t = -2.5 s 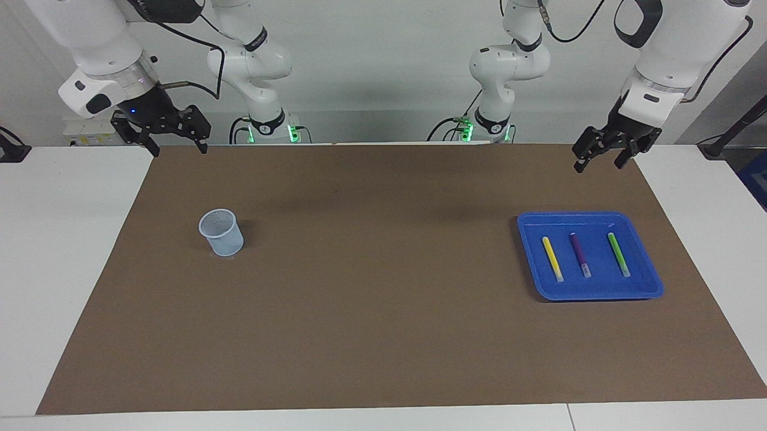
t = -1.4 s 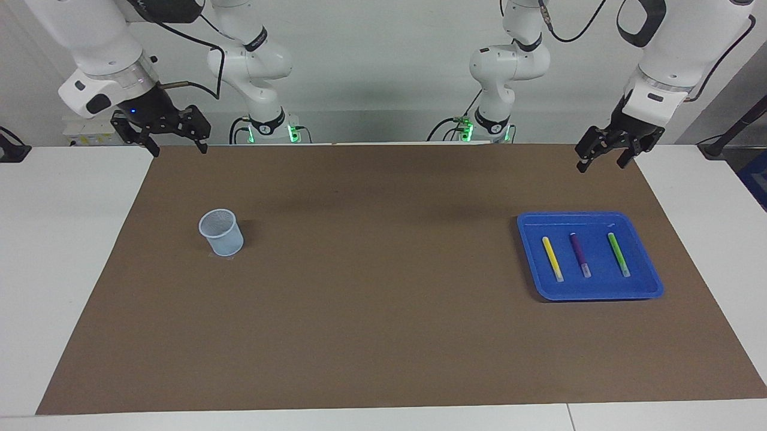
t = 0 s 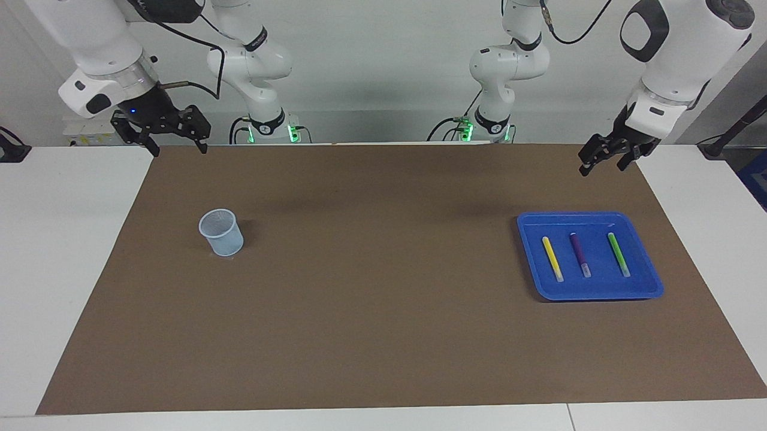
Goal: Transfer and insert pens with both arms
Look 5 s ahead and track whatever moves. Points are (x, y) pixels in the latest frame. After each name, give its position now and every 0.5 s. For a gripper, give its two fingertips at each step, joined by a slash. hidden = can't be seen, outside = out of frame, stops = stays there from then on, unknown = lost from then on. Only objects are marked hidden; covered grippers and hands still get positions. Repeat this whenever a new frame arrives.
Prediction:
yellow pen: (552, 259) (552, 259) (552, 259) (552, 259) (552, 259) (552, 259) (552, 259) (556, 260) (556, 259) (554, 249) (545, 233)
robot's left gripper: (585, 173)/(620, 167) (573, 188)/(608, 185) (566, 216)/(600, 213) (559, 234)/(592, 233) (555, 253)/(587, 251) (549, 263)/(580, 262) (548, 268)/(573, 267) (556, 269)/(564, 268) (557, 268)/(562, 268) (555, 260)/(560, 260) (550, 241)/(555, 239)
robot's right gripper: (157, 153)/(202, 150) (157, 153)/(202, 150) (157, 153)/(202, 150) (157, 153)/(202, 150) (157, 153)/(202, 150) (157, 153)/(202, 150) (157, 153)/(202, 150) (158, 153)/(203, 150) (166, 151)/(211, 147) (181, 152)/(224, 145) (197, 154)/(236, 148)

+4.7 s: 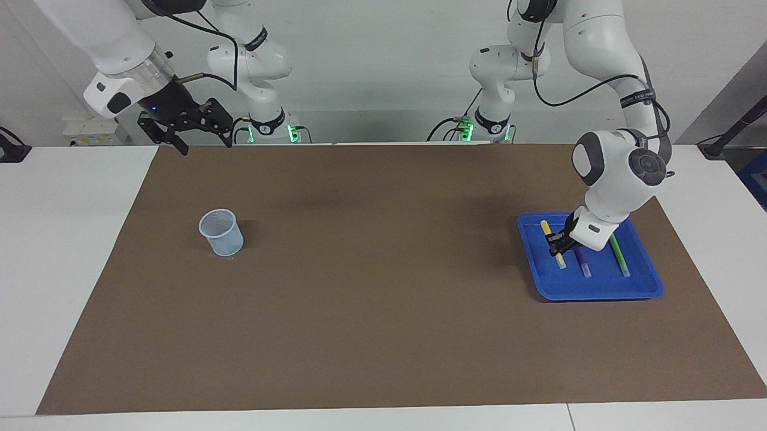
yellow pen: (554, 244) (538, 225) (510, 209) (479, 191) (460, 174) (451, 167) (447, 165) stops
robot's left gripper: (554, 254)/(559, 253) (541, 236)/(545, 233) (513, 220)/(514, 215) (485, 200)/(485, 195) (467, 184)/(466, 179) (455, 177)/(455, 171) (454, 175)/(453, 169) stops
robot's right gripper: (187, 151)/(229, 144) (205, 161)/(243, 156) (243, 156)/(276, 149) (290, 153)/(320, 149) (345, 142)/(376, 136) (388, 151)/(419, 143) (416, 151)/(446, 144) (424, 162)/(443, 158) (425, 162)/(444, 157) (429, 160)/(445, 156) (435, 159)/(441, 158)

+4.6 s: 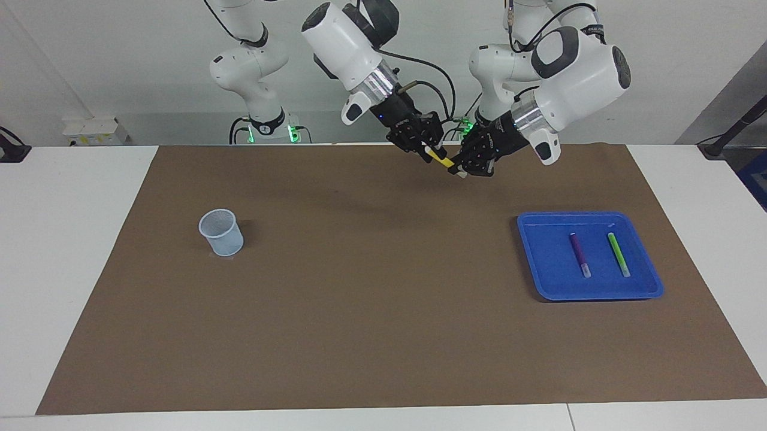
yellow pen: (445, 162) (444, 162) (438, 167) (432, 172) (358, 192) (273, 204) (221, 215) (220, 230) (224, 239) stops
robot's left gripper: (452, 172)/(451, 166) (452, 172)/(451, 166) (451, 172)/(450, 166) (450, 173)/(448, 157) (455, 167)/(456, 153) (487, 170)/(495, 164) (549, 177)/(561, 176) (583, 187)/(597, 188) (595, 220)/(609, 220) (591, 243)/(608, 243) (588, 258)/(605, 258)
robot's right gripper: (431, 160)/(444, 157) (435, 159)/(441, 158) (434, 160)/(440, 158) (425, 168)/(430, 166) (355, 194)/(361, 192) (253, 205)/(260, 203) (211, 210)/(219, 207) (212, 220)/(219, 217) (204, 224)/(227, 214) (229, 221)/(252, 214) (281, 212)/(312, 207)

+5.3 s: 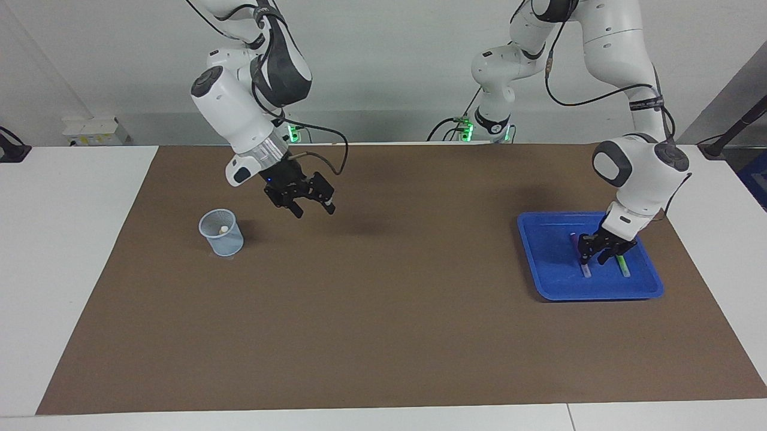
purple pen: (580, 255) (580, 255) (582, 255) (582, 250) (577, 237) (555, 216) (520, 207) (494, 203) (481, 189) (475, 179) (473, 175)
robot's left gripper: (585, 263)/(601, 263) (581, 268)/(597, 267) (587, 269)/(593, 269) (584, 264)/(589, 264) (582, 254)/(587, 252) (562, 230)/(566, 228) (529, 222)/(530, 218) (502, 219)/(502, 214) (491, 205)/(491, 199) (486, 195)/(485, 190) (482, 188)/(482, 184)
robot's right gripper: (303, 215)/(333, 212) (310, 221)/(338, 219) (327, 213)/(352, 214) (331, 213)/(354, 214) (351, 204)/(374, 205) (364, 192)/(389, 192) (366, 187)/(391, 187) (395, 171)/(422, 168) (428, 167)/(457, 159) (439, 164)/(469, 154) (441, 171)/(467, 163)

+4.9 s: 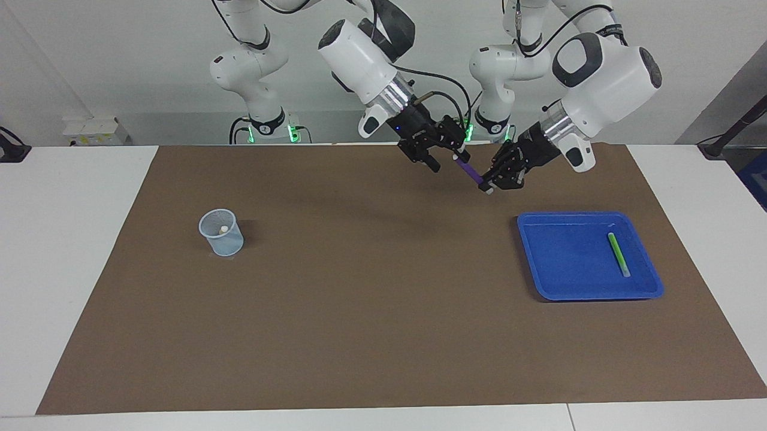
purple pen: (473, 175) (471, 174) (472, 174) (472, 174) (472, 174) (471, 174) (467, 176) (449, 192) (409, 211) (319, 218) (230, 205)
robot's left gripper: (483, 189)/(482, 184) (481, 188)/(481, 183) (484, 188)/(484, 183) (482, 188)/(482, 183) (482, 188)/(482, 183) (481, 188)/(481, 184) (480, 189)/(480, 185) (488, 194)/(486, 172) (495, 194)/(498, 173) (531, 189)/(547, 178) (571, 187)/(596, 182)
robot's right gripper: (438, 169)/(467, 160) (449, 171)/(471, 165) (452, 170)/(472, 165) (457, 168)/(472, 164) (457, 169)/(470, 166) (460, 169)/(468, 167) (460, 170)/(466, 168) (446, 185)/(452, 184) (404, 206)/(410, 205) (314, 215)/(321, 214) (221, 203)/(228, 202)

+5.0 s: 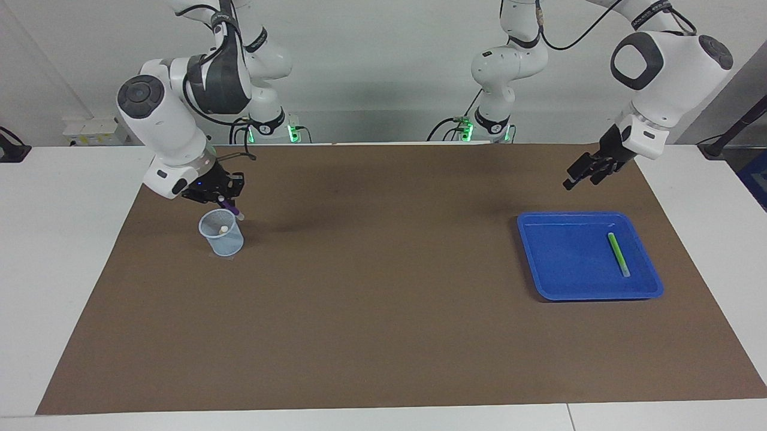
purple pen: (230, 205) (221, 217) (224, 233) stops
robot's left gripper: (569, 187)/(594, 182) (588, 204)/(618, 202) (598, 229)/(630, 228) (601, 245)/(634, 247) (605, 250)/(639, 253) (603, 255)/(633, 259) (610, 254)/(639, 256) (616, 260)/(634, 261) (623, 262)/(630, 262) (616, 257)/(622, 257) (597, 244)/(602, 243)
robot's right gripper: (223, 204)/(230, 202) (210, 210)/(217, 208) (211, 219)/(223, 215) (221, 212)/(241, 206) (273, 196)/(294, 190) (304, 186)/(334, 176) (313, 192)/(343, 183) (310, 196)/(339, 189) (322, 199)/(348, 195) (340, 194)/(365, 191) (360, 189)/(385, 187)

